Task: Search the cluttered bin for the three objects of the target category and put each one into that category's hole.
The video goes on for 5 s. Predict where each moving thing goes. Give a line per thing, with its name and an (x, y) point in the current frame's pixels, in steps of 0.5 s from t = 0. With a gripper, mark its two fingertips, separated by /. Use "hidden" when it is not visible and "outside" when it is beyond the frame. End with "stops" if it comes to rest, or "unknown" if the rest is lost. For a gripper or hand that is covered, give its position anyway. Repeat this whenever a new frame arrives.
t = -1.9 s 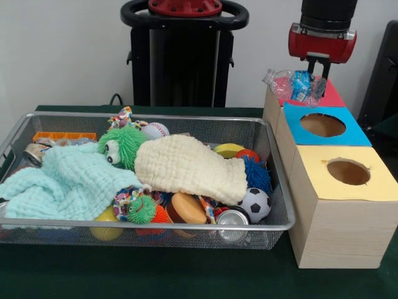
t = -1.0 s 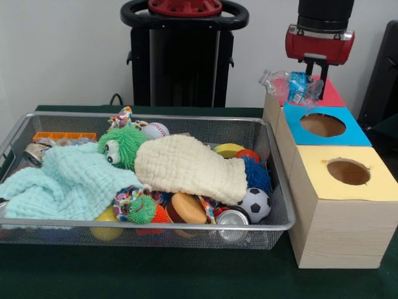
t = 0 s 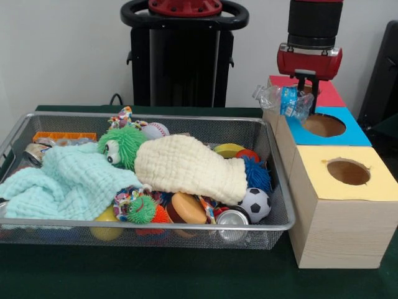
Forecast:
crushed clear plastic bottle with blue label: (285, 102) (293, 98) (303, 96) (320, 92) (327, 96) (325, 100) (317, 104) (315, 104) (313, 104) (317, 115) (319, 122)
gripper: (302, 113)/(301, 112) (311, 109)/(310, 109) (323, 106)/(322, 106) (338, 102)/(337, 102) (342, 108)/(341, 108) (342, 112)/(341, 112) (334, 117)/(333, 117) (331, 118)/(330, 118) (333, 118)/(328, 117) (342, 120)/(319, 116) (342, 118)/(319, 114)

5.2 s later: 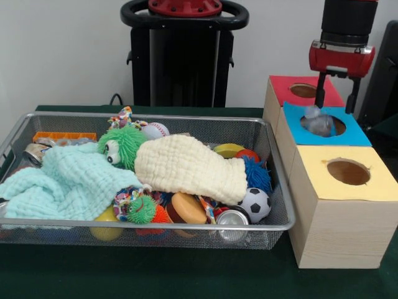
gripper: (341, 112)/(318, 108) (346, 83)/(323, 79) (342, 76)/(318, 71) (287, 73)/(264, 67) (215, 69)/(195, 63) (173, 75)/(155, 69) (165, 87)/(145, 81) (165, 103)/(145, 99) (159, 116)/(139, 113) (149, 122)/(129, 119) (129, 130)/(109, 127)

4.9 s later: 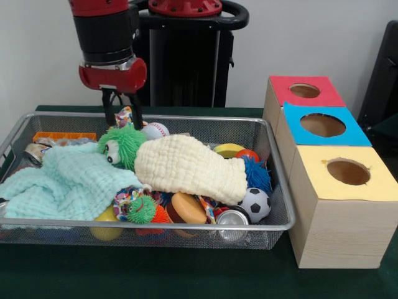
crushed clear plastic bottle with blue label: (77, 145) (77, 145) (77, 145) (85, 147) (88, 147) (88, 147) (87, 145) (92, 146) (89, 146) stops
green spiky toy with eyes: (123, 148) (123, 148) (123, 148) (126, 147) (129, 148) (129, 149) (131, 151) (138, 155) (133, 154) stops
gripper: (128, 130)/(107, 128) (101, 137)/(81, 135) (97, 143)/(79, 141) (114, 150)/(96, 149) (115, 156)/(96, 155) (114, 156)/(94, 155) (115, 161)/(94, 160) (109, 169)/(88, 169) (102, 167)/(79, 167) (92, 166)/(69, 164) (86, 165)/(65, 163)

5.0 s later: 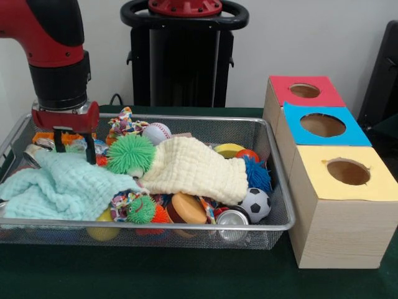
crushed clear plastic bottle with blue label: (87, 148) (89, 146) (91, 144) (89, 143) (87, 142) (95, 137) (108, 139) (108, 139) (104, 138) stops
multicoloured knotted rope toy: (127, 125) (127, 125) (127, 125) (127, 125) (127, 125) (132, 123) (143, 120) stops
gripper: (86, 165)/(65, 163) (102, 158)/(80, 157) (104, 156)/(83, 155) (98, 153)/(77, 152) (95, 152)/(74, 150) (120, 132)/(101, 134) (138, 130)/(119, 134) (138, 129)/(119, 134) (135, 125)/(115, 129) (122, 121)/(101, 124) (106, 120)/(84, 122)

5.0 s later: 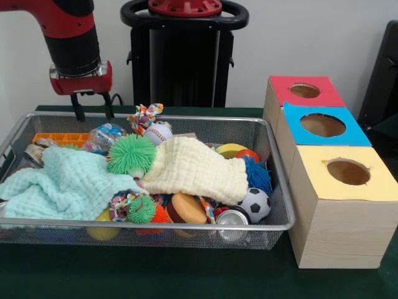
crushed clear plastic bottle with blue label: (104, 138) (104, 138) (104, 138) (104, 138) (103, 137) (102, 136) (100, 135) (98, 135) (98, 135) (96, 136) (95, 140)
gripper: (106, 120)/(84, 122) (96, 123)/(75, 125) (98, 137)/(77, 138) (108, 140)/(87, 142) (124, 142)/(104, 144) (115, 146)/(95, 148) (110, 143)/(90, 144) (105, 138)/(84, 138) (101, 137)/(80, 137) (103, 148)/(83, 148) (108, 160)/(88, 160)

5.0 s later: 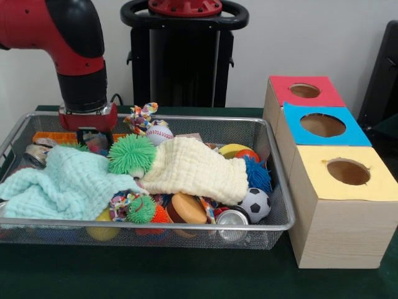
crushed clear plastic bottle with blue label: (95, 140) (91, 138) (92, 136) (92, 111) (87, 90) (90, 75) (127, 68) (160, 63) (184, 56) (195, 54) (205, 54)
gripper: (108, 160)/(88, 160) (99, 160)/(88, 160) (99, 158)/(88, 158) (98, 126)/(88, 125) (91, 104)/(83, 103) (95, 91)/(86, 90) (131, 86)/(121, 85) (172, 81)/(162, 81) (188, 74)/(178, 74) (200, 71)/(190, 70) (216, 73)/(207, 72)

